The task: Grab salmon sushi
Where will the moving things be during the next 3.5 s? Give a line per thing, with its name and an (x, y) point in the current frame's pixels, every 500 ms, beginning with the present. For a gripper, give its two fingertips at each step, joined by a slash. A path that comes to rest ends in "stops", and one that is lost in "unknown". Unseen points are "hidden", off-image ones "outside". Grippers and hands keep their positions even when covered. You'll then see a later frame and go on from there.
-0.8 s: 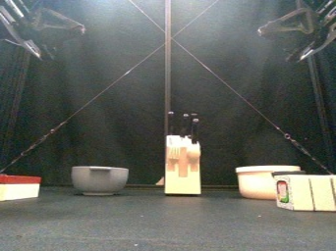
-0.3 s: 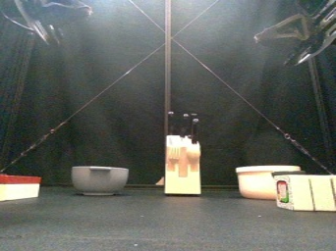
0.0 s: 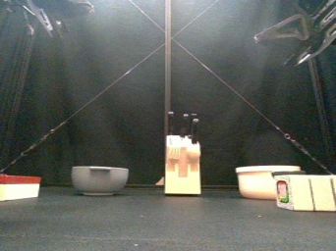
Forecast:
robot's left gripper: (92, 11)/(92, 11) (80, 50)/(80, 50) (63, 87)/(63, 87) (40, 116)/(40, 116) (15, 141)/(49, 126) (8, 161)/(44, 150) (7, 177)/(45, 170) (5, 192)/(39, 187)
robot's right gripper: (261, 34)/(261, 35) (261, 35)/(261, 36) (261, 37)/(261, 37) (259, 40)/(259, 41) (258, 42)/(258, 42) (258, 43)/(258, 43) stops

